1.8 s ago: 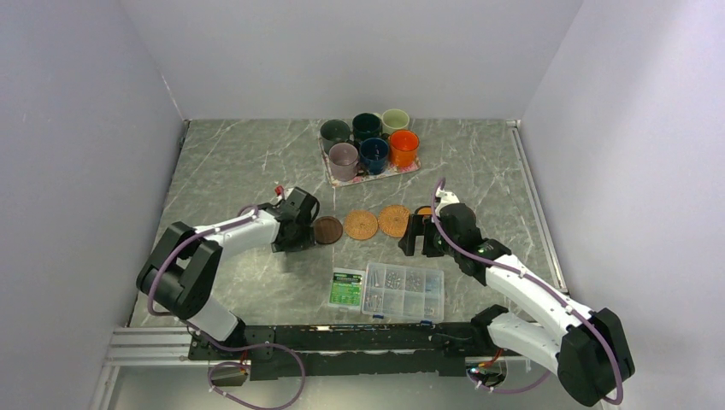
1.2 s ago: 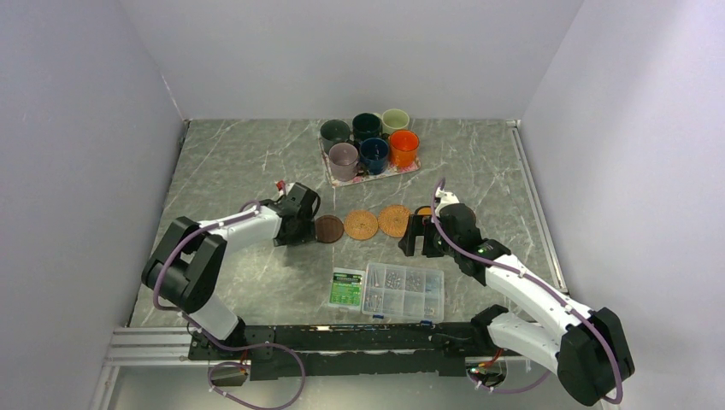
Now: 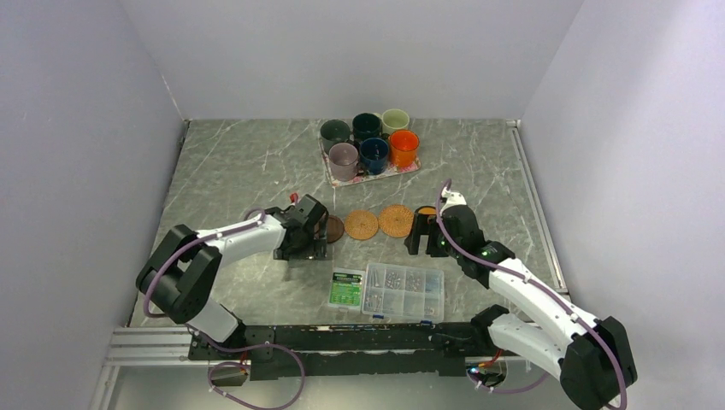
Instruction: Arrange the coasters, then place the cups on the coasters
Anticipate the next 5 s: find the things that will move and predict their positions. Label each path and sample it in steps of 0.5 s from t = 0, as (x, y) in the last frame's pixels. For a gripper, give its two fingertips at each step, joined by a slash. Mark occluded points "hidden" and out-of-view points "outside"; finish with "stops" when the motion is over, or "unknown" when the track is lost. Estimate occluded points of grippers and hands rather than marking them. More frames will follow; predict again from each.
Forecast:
robot's left gripper: (289, 258)/(319, 258) (293, 251)/(322, 250) (292, 244)/(321, 243) (293, 241)/(322, 241) (299, 220)/(329, 219) (266, 166)/(298, 163) (245, 166)/(278, 163) (248, 166)/(281, 163) stops
robot's right gripper: (406, 240)/(436, 241) (408, 239)/(438, 240) (409, 239)/(438, 239) (409, 239)/(439, 239) (419, 229)/(450, 232) (414, 198)/(447, 199) (389, 167)/(419, 170) (382, 151)/(408, 158) (401, 132)/(422, 135) (403, 137)/(422, 134) (408, 146)/(412, 145)

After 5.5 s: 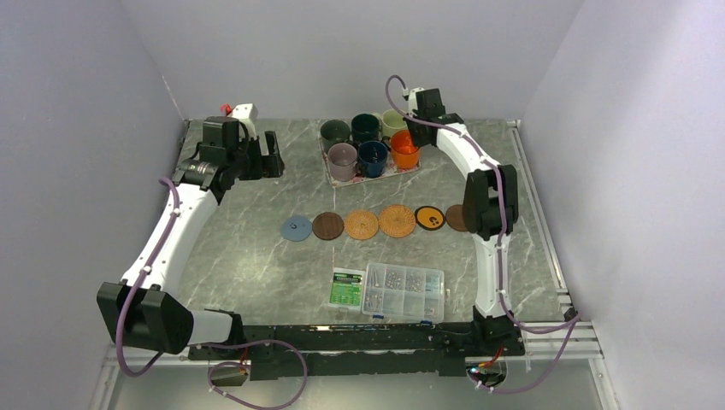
orange mug: (404, 149) (420, 152) (450, 197) (463, 199) (467, 202) (466, 205) stops
robot's left gripper: (253, 168)/(284, 165) (254, 167)/(285, 165) (260, 169)/(289, 168) (262, 170)/(291, 169) (266, 170)/(295, 170) (268, 171)/(297, 171) (269, 171)/(298, 172) (270, 172)/(299, 172) (271, 172)/(300, 173) (272, 172)/(301, 174) (268, 167)/(297, 169)
robot's right gripper: (416, 142)/(418, 141) (433, 142)/(435, 142) (466, 193)/(468, 193) (480, 196)/(482, 196) (482, 199)/(485, 199) (481, 202)/(483, 202) (479, 203)/(481, 203) (479, 205)/(481, 205) (478, 204)/(481, 204) (473, 203)/(486, 204) (479, 181)/(501, 184)

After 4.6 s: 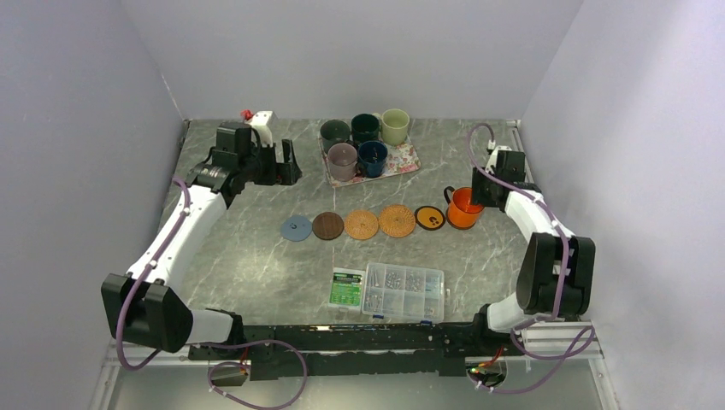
navy blue mug: (372, 159) (372, 159) (372, 159) (372, 159) (372, 159) (380, 156) (389, 153) (406, 163) (423, 196) (431, 202) (431, 202)
robot's right gripper: (473, 199)/(489, 200) (476, 171)/(499, 174) (420, 147)/(441, 149) (384, 144)/(402, 144) (381, 154)/(392, 154) (389, 156)/(391, 156) (403, 149)/(405, 149) (424, 160)/(426, 160) (442, 192)/(444, 192) (448, 197)/(450, 197) (447, 197)/(449, 197)

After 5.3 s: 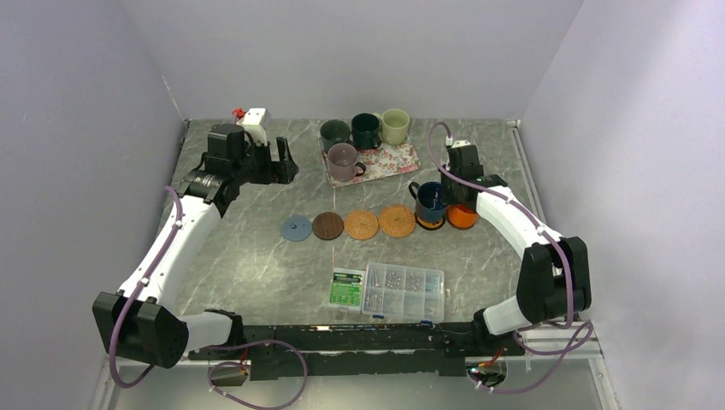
robot's right gripper: (447, 196)/(449, 196) (446, 200)/(448, 200) (447, 201)/(448, 201) (446, 202)/(448, 202) (444, 202)/(452, 202) (444, 196)/(455, 196) (426, 173)/(440, 171) (405, 144)/(423, 142) (403, 120)/(422, 122) (400, 125)/(416, 128) (406, 127)/(415, 129)

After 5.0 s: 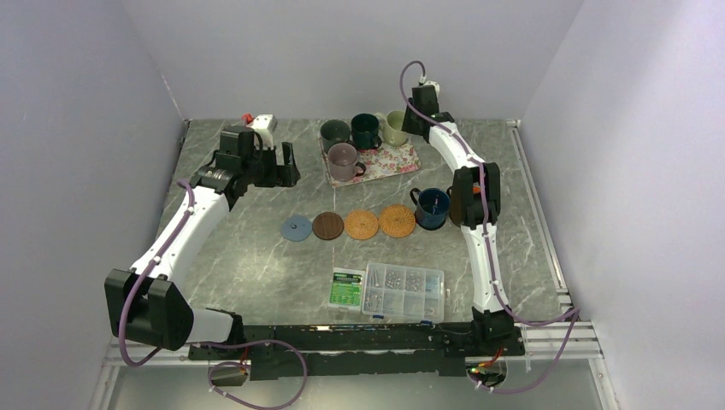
light green mug: (397, 128) (399, 132) (414, 119) (406, 151) (398, 178) (391, 197) (392, 204) (394, 208) stops
robot's right gripper: (407, 128)/(415, 129) (414, 132)/(415, 132) (428, 120)/(429, 121) (432, 140)/(433, 141) (415, 188)/(416, 188) (411, 200)/(412, 200) (410, 206)/(411, 207) (412, 211)/(413, 212) stops

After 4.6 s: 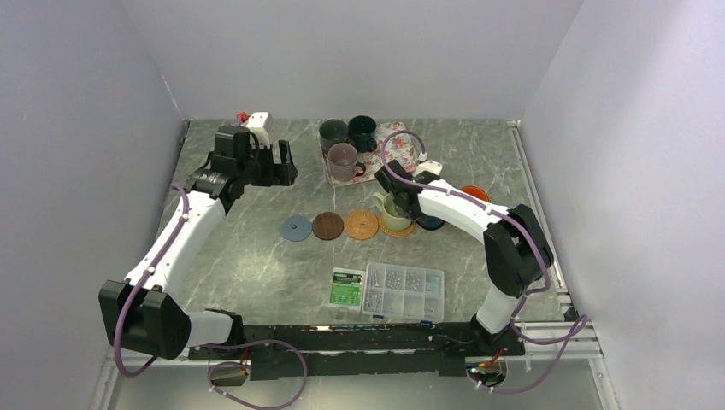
mauve mug: (343, 162) (343, 162) (343, 162) (343, 162) (343, 162) (343, 162) (343, 162) (343, 162) (343, 162) (346, 176) (348, 192)
robot's right gripper: (414, 212)/(415, 213) (414, 212)/(416, 213) (412, 209)/(419, 212) (413, 194)/(427, 198) (399, 170)/(414, 172) (369, 150)/(385, 151) (352, 152)/(367, 152) (352, 154)/(362, 154) (355, 157)/(356, 156) (358, 146)/(360, 145) (355, 155)/(357, 154)

